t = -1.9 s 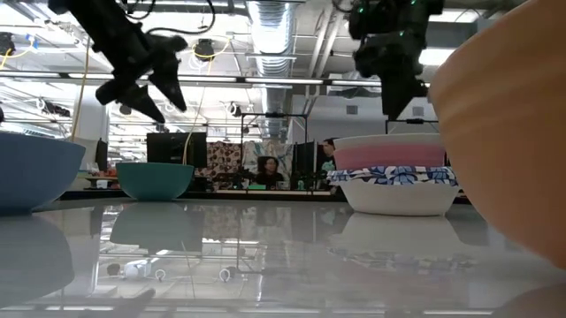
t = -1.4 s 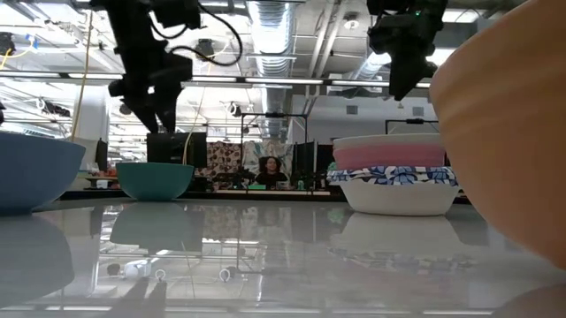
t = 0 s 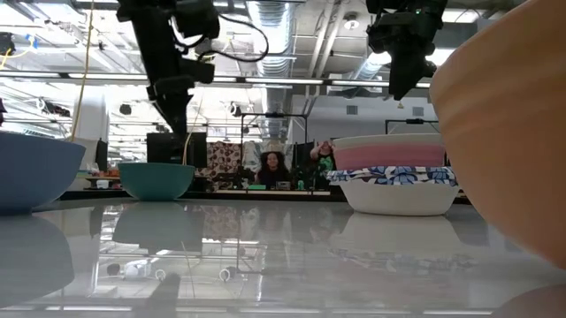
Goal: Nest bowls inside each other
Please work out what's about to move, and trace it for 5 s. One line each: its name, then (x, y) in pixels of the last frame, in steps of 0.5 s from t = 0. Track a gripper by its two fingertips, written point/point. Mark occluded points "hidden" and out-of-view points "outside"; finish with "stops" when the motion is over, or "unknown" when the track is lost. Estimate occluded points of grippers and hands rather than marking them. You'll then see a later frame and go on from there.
teal bowl: (156, 181) (156, 181) (156, 179) (156, 168) (200, 101) (237, 72) (279, 60) (282, 57) (283, 58) (289, 60) (297, 62)
robot's left gripper: (181, 136)/(185, 138) (164, 165)/(168, 168) (160, 174)/(163, 177) (167, 165)/(167, 166) (205, 112)/(205, 112) (229, 88)/(229, 88) (259, 79)/(259, 79) (257, 78)/(257, 78) (260, 80)/(260, 80) (267, 82)/(267, 82) (277, 77)/(277, 77)
robot's right gripper: (388, 96)/(392, 102) (388, 95)/(392, 101) (386, 94)/(390, 101) (373, 95)/(380, 100) (317, 44)/(324, 51) (310, 15)/(317, 20) (316, 20)/(323, 23) (306, 37)/(315, 39) (300, 34)/(313, 39) (306, 54)/(317, 57) (317, 63)/(317, 64)

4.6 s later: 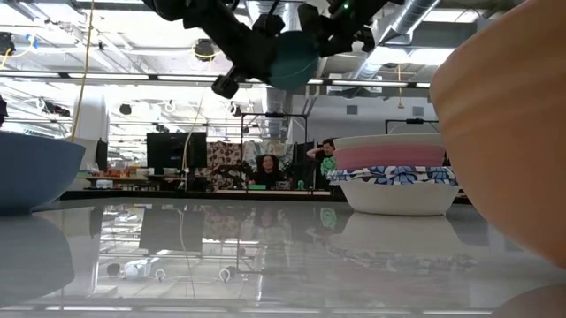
teal bowl: (290, 60) (299, 63) (302, 67) (316, 83) (330, 100) (348, 101) (374, 78) (400, 56) (390, 83) (386, 114) (384, 127)
robot's left gripper: (269, 79)/(269, 79) (277, 77)/(277, 77) (288, 68)/(283, 79) (293, 56)/(290, 75) (275, 14)/(281, 20) (223, 14)/(231, 5) (208, 19)/(214, 1) outside (190, 21)/(196, 1) stops
robot's right gripper: (309, 55)/(318, 58) (318, 66)/(318, 66) (318, 73)/(319, 73) (321, 83)/(321, 83) (331, 98)/(331, 98) (370, 122)/(370, 122) (426, 101)/(426, 101) (418, 75)/(418, 75) (399, 107)/(400, 107) (399, 133)/(399, 133) (392, 133)/(392, 133)

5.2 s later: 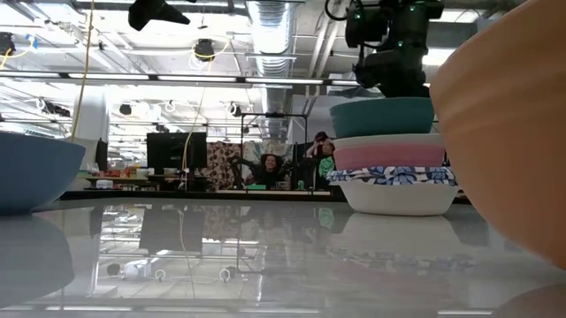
teal bowl: (383, 128) (378, 115) (383, 115) (388, 126) (389, 133) (390, 136) (392, 137) (392, 137) (393, 140) (394, 137) (394, 120)
robot's left gripper: (190, 21)/(196, 2) (190, 21)/(196, 2) (189, 23)/(196, 5) (188, 25)/(195, 7) (187, 25)/(195, 7) (186, 27)/(194, 9) (187, 27)/(194, 8) (184, 31)/(191, 12) (183, 31)/(191, 13) (182, 33)/(190, 15) (181, 35)/(189, 17)
robot's right gripper: (390, 133)/(390, 133) (383, 123)/(384, 123) (393, 125)/(393, 125) (397, 139)/(397, 140) (397, 147)/(399, 149) (397, 135)/(400, 138) (399, 114)/(407, 124) (396, 113)/(403, 123) (393, 116)/(398, 122) (400, 123)/(400, 123) (401, 121)/(402, 121)

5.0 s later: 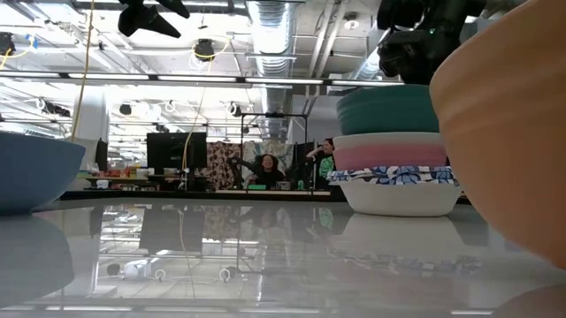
teal bowl: (394, 120) (388, 122) (389, 137) (388, 147) stops
robot's left gripper: (181, 35)/(189, 17) (180, 35)/(189, 18) (179, 37)/(188, 20) (179, 37)/(187, 21) (179, 37)/(188, 20) (193, 15)/outside (203, 14)/outside (131, 55)/(124, 25) (72, 97)/(56, 77) (44, 151)/(27, 143) (23, 179)/(12, 175)
robot's right gripper: (401, 121)/(402, 121) (395, 119)/(396, 120) (395, 140)/(396, 142) (393, 130)/(397, 135) (383, 116)/(390, 125) (360, 19)/(359, 35) (391, 12)/(388, 29) (390, 40)/(389, 58) stops

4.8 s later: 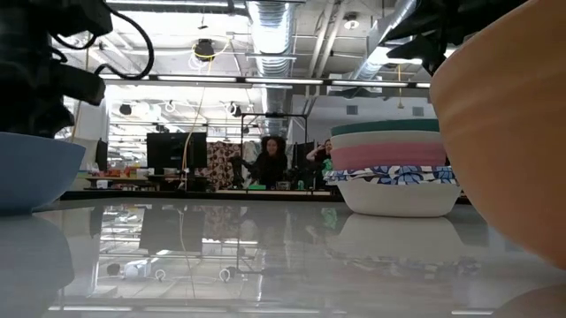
blue bowl: (23, 171) (42, 173) (105, 169) (183, 95) (210, 60) (230, 44) (247, 42) (272, 43) (291, 46) (295, 45) (298, 43)
robot's left gripper: (39, 169)/(24, 163) (19, 179)/(19, 179) (98, 162)/(98, 162) (164, 102)/(164, 102) (196, 69)/(196, 69) (215, 56)/(215, 56) (245, 40)/(245, 40) (248, 39)/(248, 39) (271, 41)/(271, 41) (268, 43)/(268, 43) (273, 37)/(273, 37)
robot's right gripper: (387, 36)/(386, 55) (387, 38)/(386, 57) (385, 44)/(385, 61) (382, 42)/(383, 59) (375, 21)/(376, 38) (362, 24)/(365, 39) (345, 21)/(350, 33) (348, 19)/(357, 27) (334, 24)/(345, 28) (325, 25)/(336, 30) (321, 44)/(333, 47)

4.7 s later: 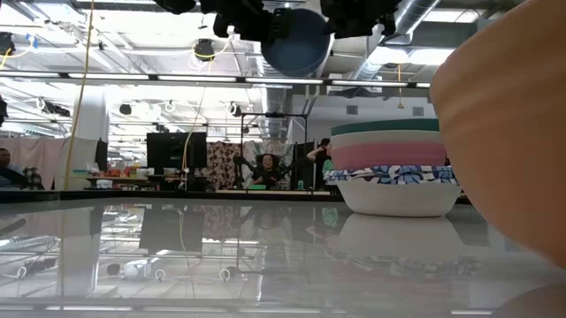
blue bowl: (295, 42) (300, 44) (308, 48) (308, 54) (312, 62) (323, 69) (340, 70) (357, 64) (372, 46) (383, 60) (386, 76)
robot's left gripper: (269, 39)/(269, 39) (276, 36)/(276, 36) (282, 36)/(285, 36) (290, 41)/(302, 38) (282, 41)/(295, 39) (279, 46)/(291, 44) (267, 25)/(277, 19) (227, 32)/(235, 24) (202, 47)/(209, 40) (197, 52)/(202, 43) (196, 53)/(201, 43)
robot's right gripper: (324, 32)/(335, 36) (321, 45)/(330, 48) (328, 57)/(329, 57) (328, 68)/(328, 68) (334, 76)/(334, 76) (338, 93)/(338, 94) (348, 105)/(348, 105) (382, 77)/(382, 77) (393, 64)/(393, 65) (396, 87)/(396, 88) (401, 99)/(401, 99)

